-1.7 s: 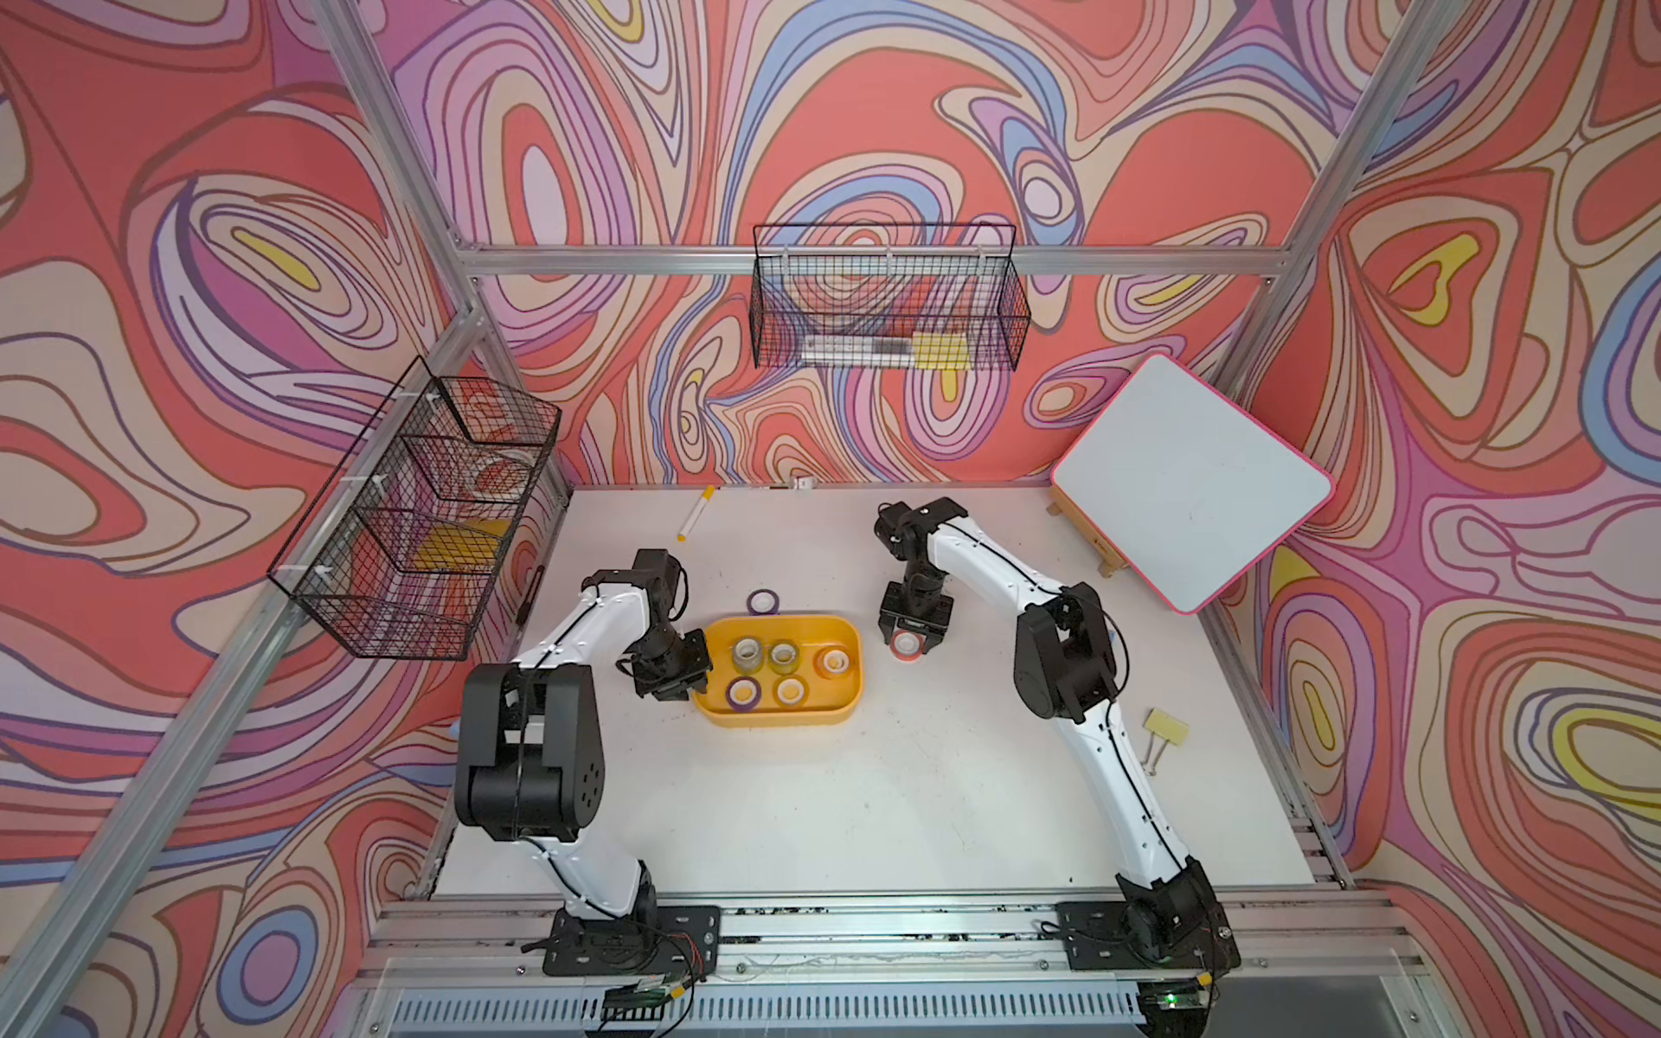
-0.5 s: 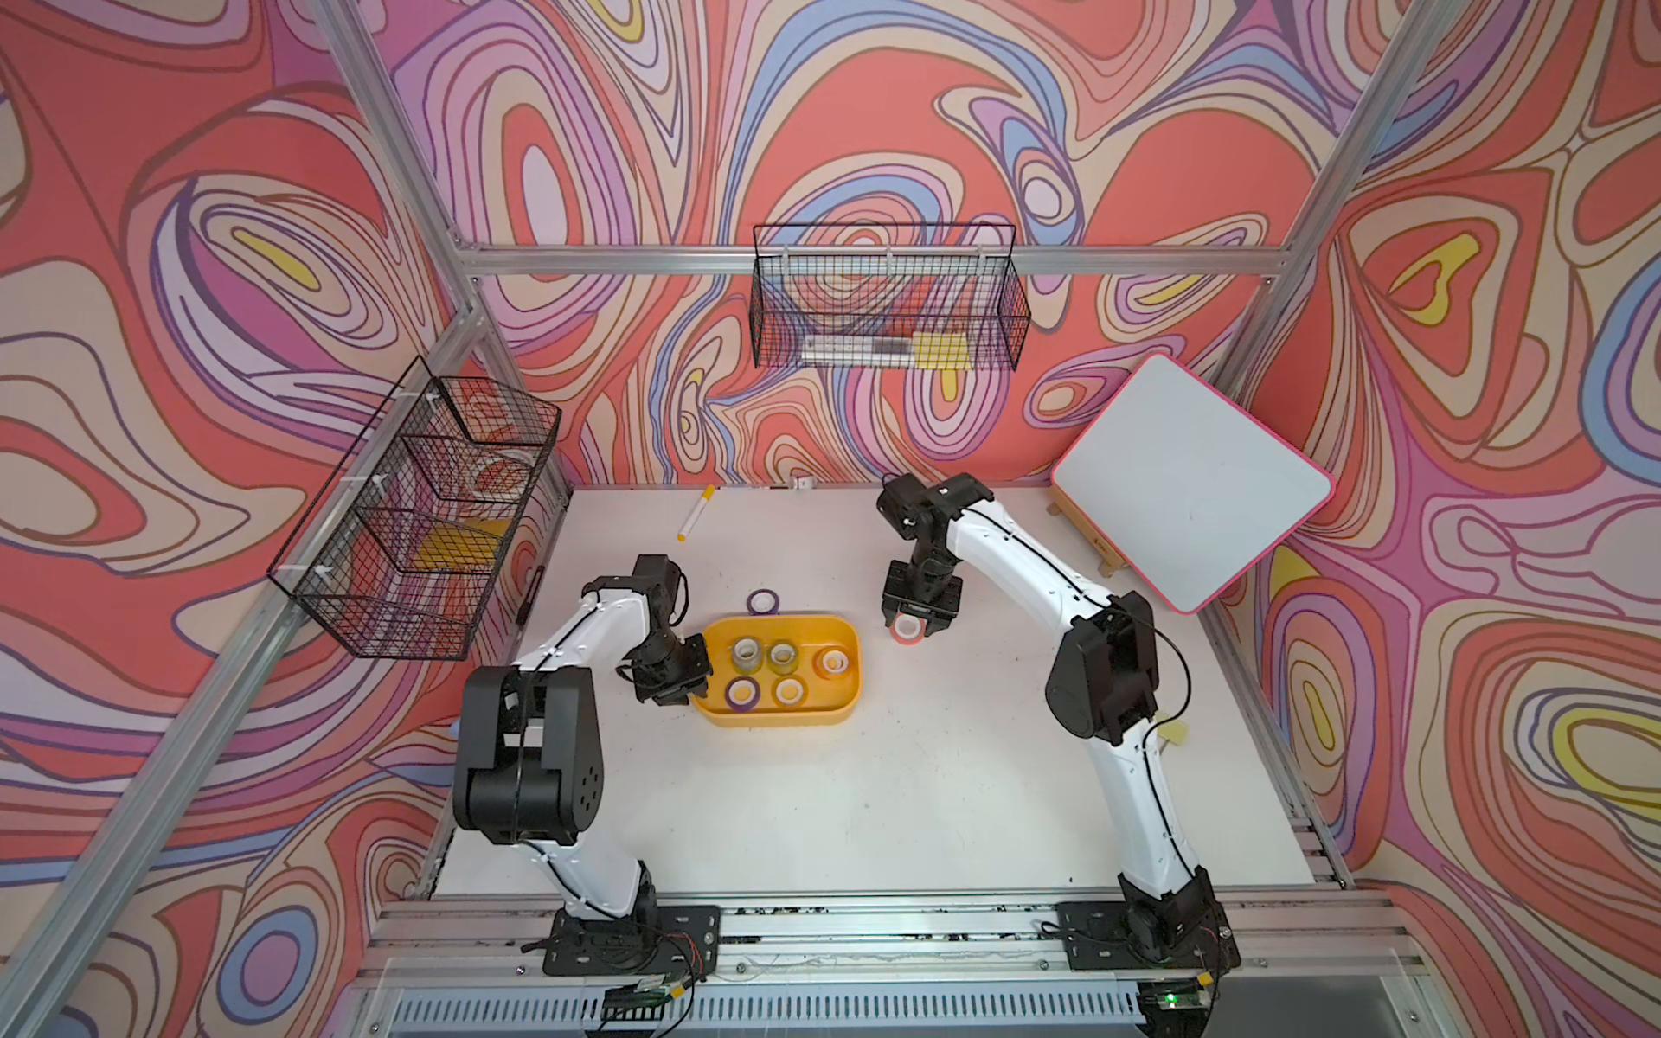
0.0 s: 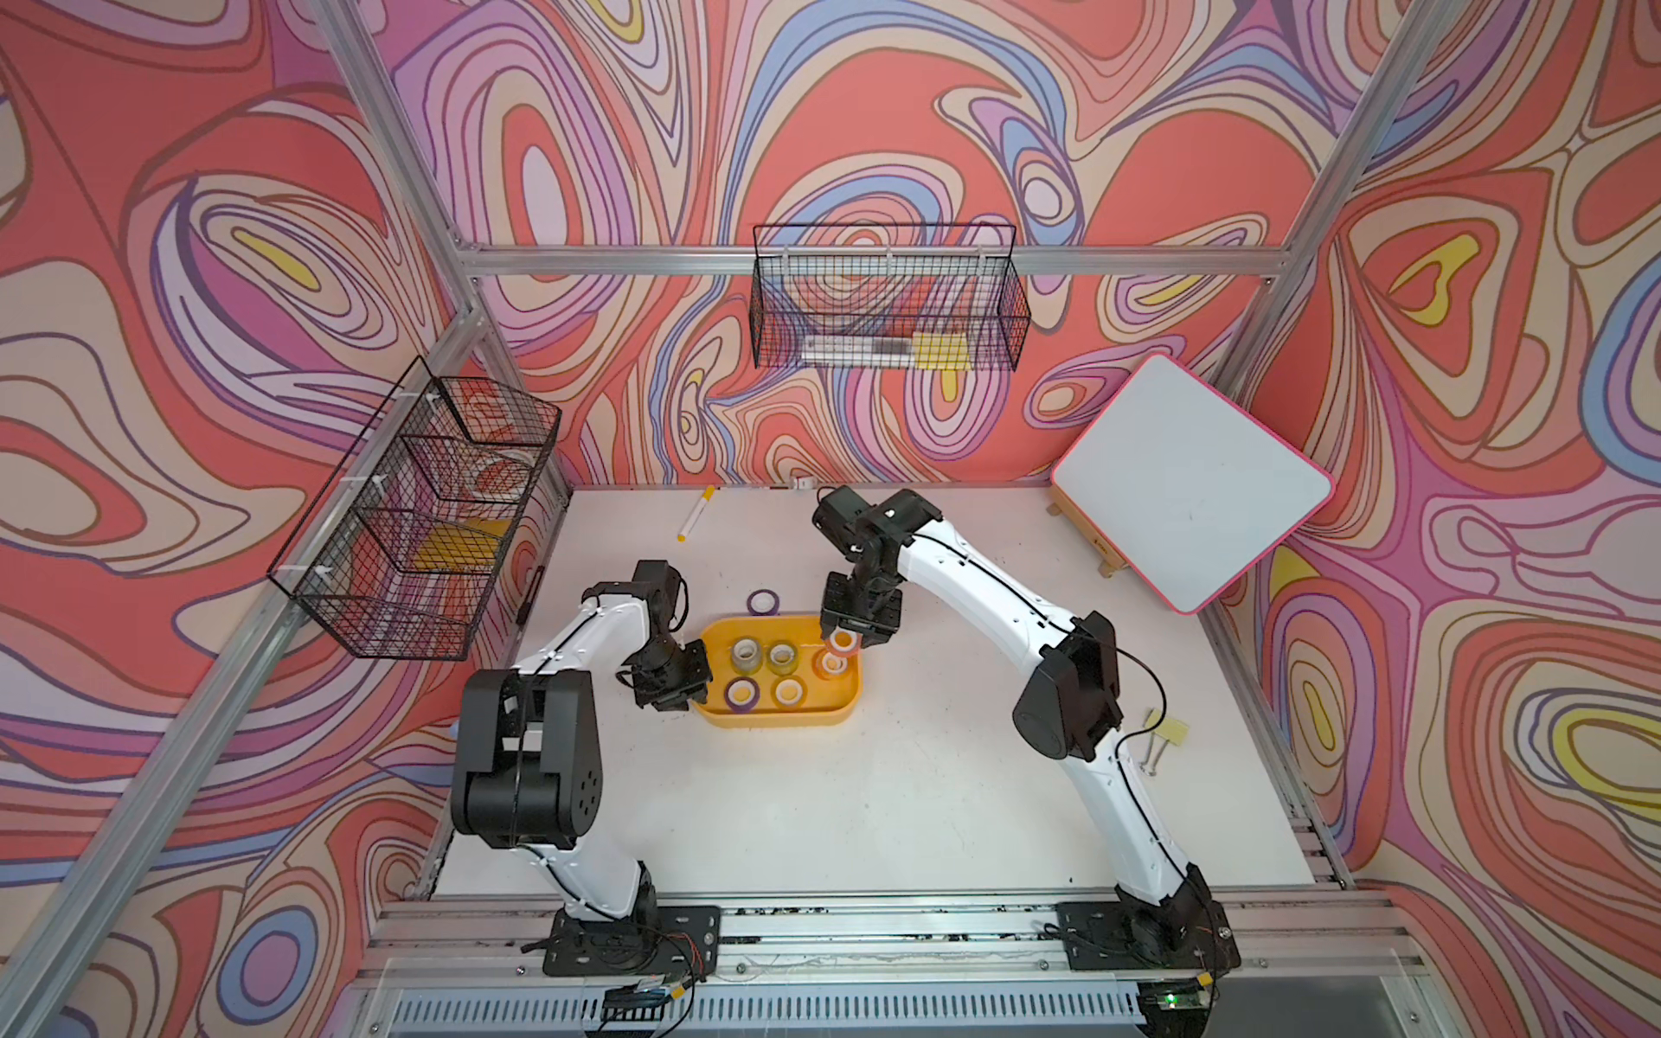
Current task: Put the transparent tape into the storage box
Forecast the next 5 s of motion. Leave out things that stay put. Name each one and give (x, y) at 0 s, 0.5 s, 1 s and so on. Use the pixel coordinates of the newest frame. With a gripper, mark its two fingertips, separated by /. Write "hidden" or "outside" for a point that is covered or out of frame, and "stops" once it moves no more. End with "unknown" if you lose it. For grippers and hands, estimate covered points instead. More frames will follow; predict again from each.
yellow storage box: (776, 667) (778, 667) (779, 667) (779, 667) (779, 667) (788, 662) (839, 658) (875, 661) stops
red-rimmed tape roll: (843, 641) (829, 652) (817, 661) (812, 664) (812, 664) (820, 660) (868, 658) (903, 661) stops
robot's left gripper: (689, 707)/(705, 700) (689, 707)/(705, 701) (690, 705)/(706, 699) (689, 699)/(706, 693) (676, 683)/(715, 668) (674, 664)/(717, 650) (680, 640)/(722, 626) (719, 615)/(759, 607) (729, 607)/(770, 605) (743, 606)/(783, 608) (745, 608)/(783, 610)
robot's right gripper: (830, 635)/(860, 643) (809, 659)/(838, 666) (805, 654)/(840, 664) (820, 621)/(850, 630) (855, 649)/(877, 653) (868, 659)/(872, 660) (925, 658)/(927, 658) (957, 658)/(970, 660) (947, 622)/(986, 628) stops

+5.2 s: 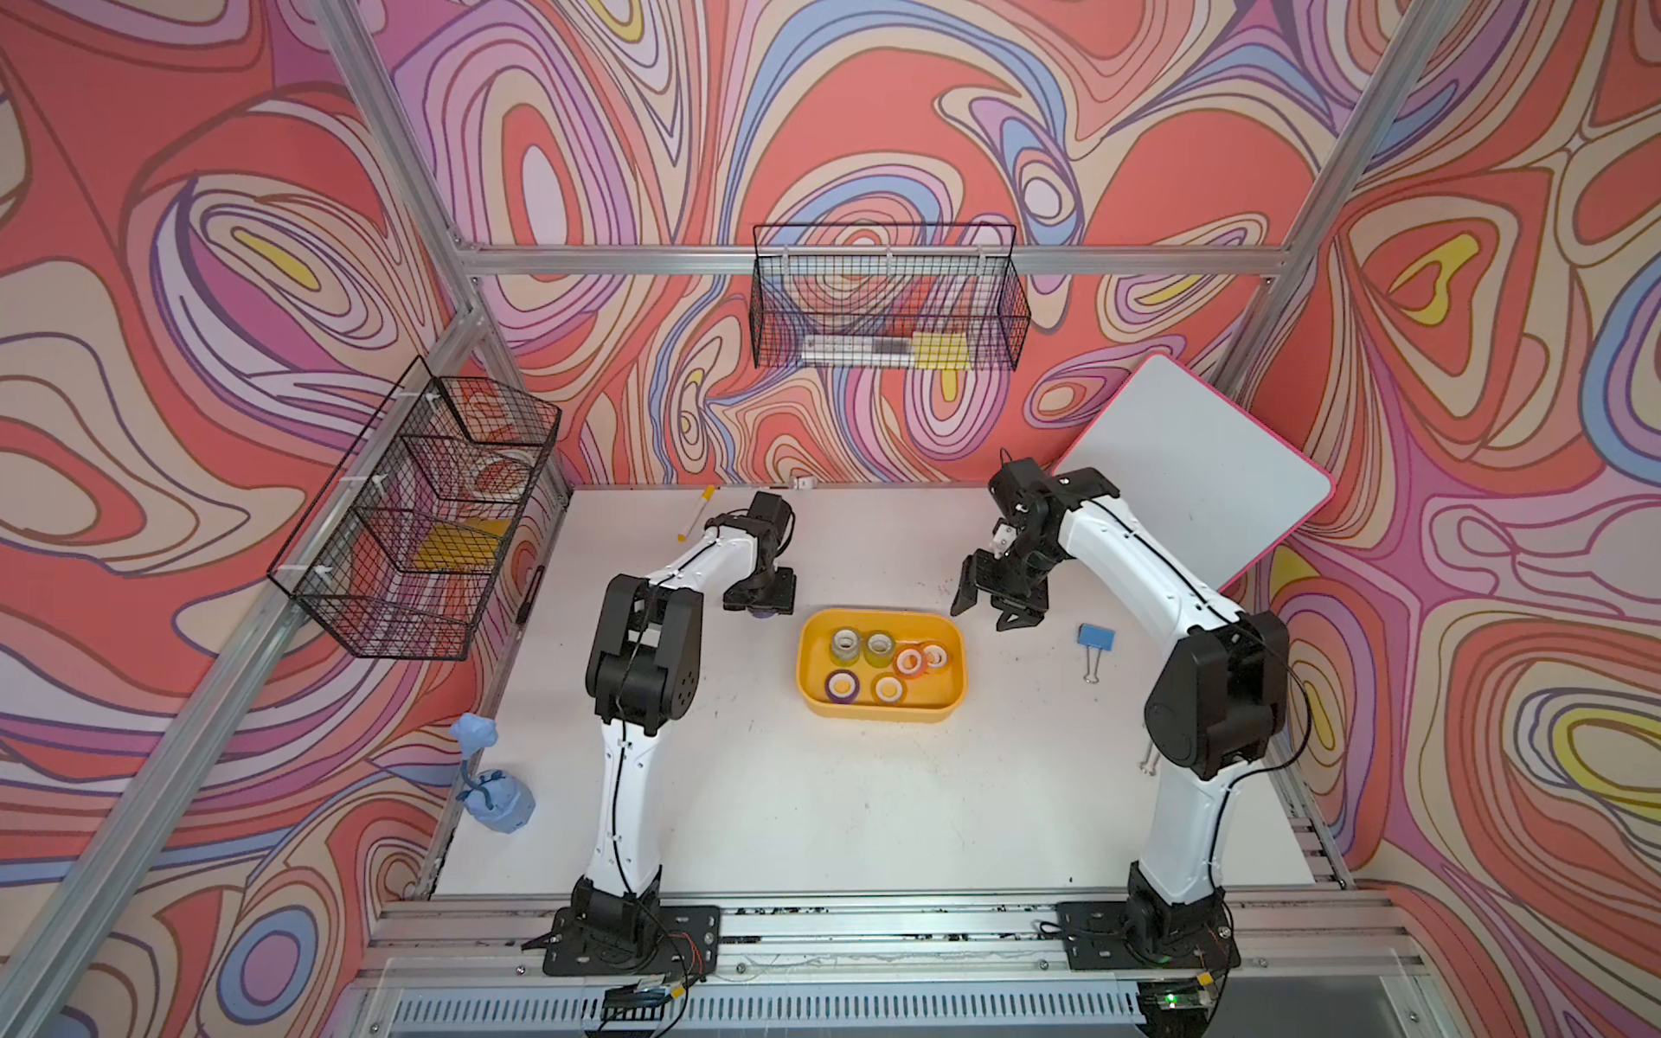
purple tape roll: (763, 599) (763, 599) (760, 604) hidden hidden hidden hidden hidden (825, 672) stops
robot's left gripper: (748, 606)/(785, 609) (753, 601)/(783, 603) (751, 603)/(780, 605) (746, 592)/(779, 595) (790, 620)/(825, 628) (821, 650)/(856, 659) (826, 667)/(858, 676) (830, 677)/(862, 687) (825, 677)/(862, 689) (785, 609)/(846, 619) (703, 620)/(767, 623)
robot's right gripper: (957, 613)/(997, 627) (960, 611)/(995, 624) (958, 606)/(993, 620) (953, 596)/(986, 612) (948, 590)/(979, 607) (954, 599)/(985, 617) (956, 600)/(988, 619) (959, 603)/(991, 622) (961, 602)/(993, 621) (965, 596)/(998, 613) (970, 571)/(1025, 583)

